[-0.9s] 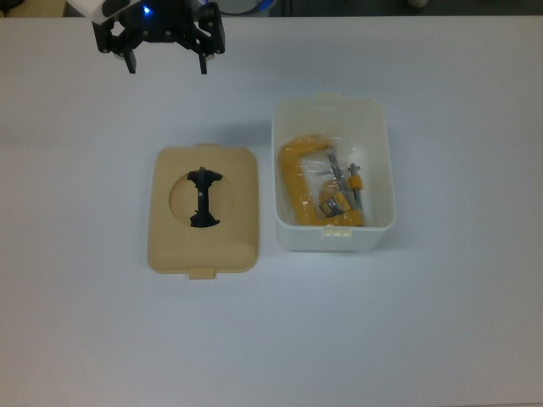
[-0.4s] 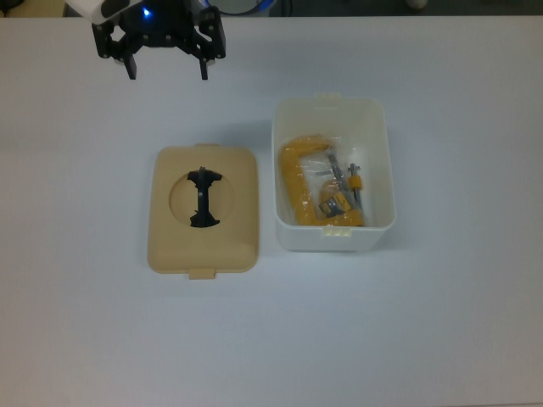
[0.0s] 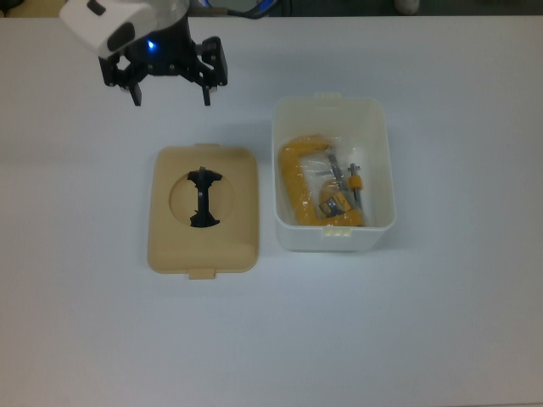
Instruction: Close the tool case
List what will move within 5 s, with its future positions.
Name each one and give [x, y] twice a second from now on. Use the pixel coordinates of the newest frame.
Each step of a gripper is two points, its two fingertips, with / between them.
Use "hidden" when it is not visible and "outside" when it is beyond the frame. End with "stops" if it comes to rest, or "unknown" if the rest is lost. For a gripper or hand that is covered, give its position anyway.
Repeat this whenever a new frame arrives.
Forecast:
tan lid with black handle: [204, 209] [204, 209] [204, 209] [204, 209] [204, 209] [205, 209] [199, 209] [190, 189] [189, 167] [232, 161] [287, 154]
gripper: [143, 102]/[206, 103] [153, 151]/[210, 152] [173, 171]/[227, 172] [170, 180]/[222, 182] [174, 185]/[219, 187] [198, 189]/[213, 190] [201, 187]/[206, 188] [182, 158]/[188, 159] [184, 132]/[191, 132] [227, 129]/[234, 130] [290, 125]/[297, 125]

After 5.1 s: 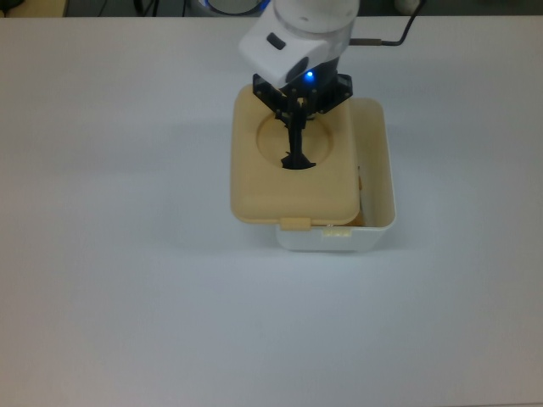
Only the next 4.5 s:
tan lid with black handle: [294, 153] [323, 156] [331, 156] stops
gripper: [295, 125]/[302, 125] [324, 129]/[331, 129] [332, 129]/[339, 129] [320, 131]/[354, 131] [306, 108]/[366, 110] [248, 49]/[312, 54] [173, 45]/[238, 55] [120, 40]/[184, 52] [112, 40]/[176, 53] [116, 50]/[179, 62]

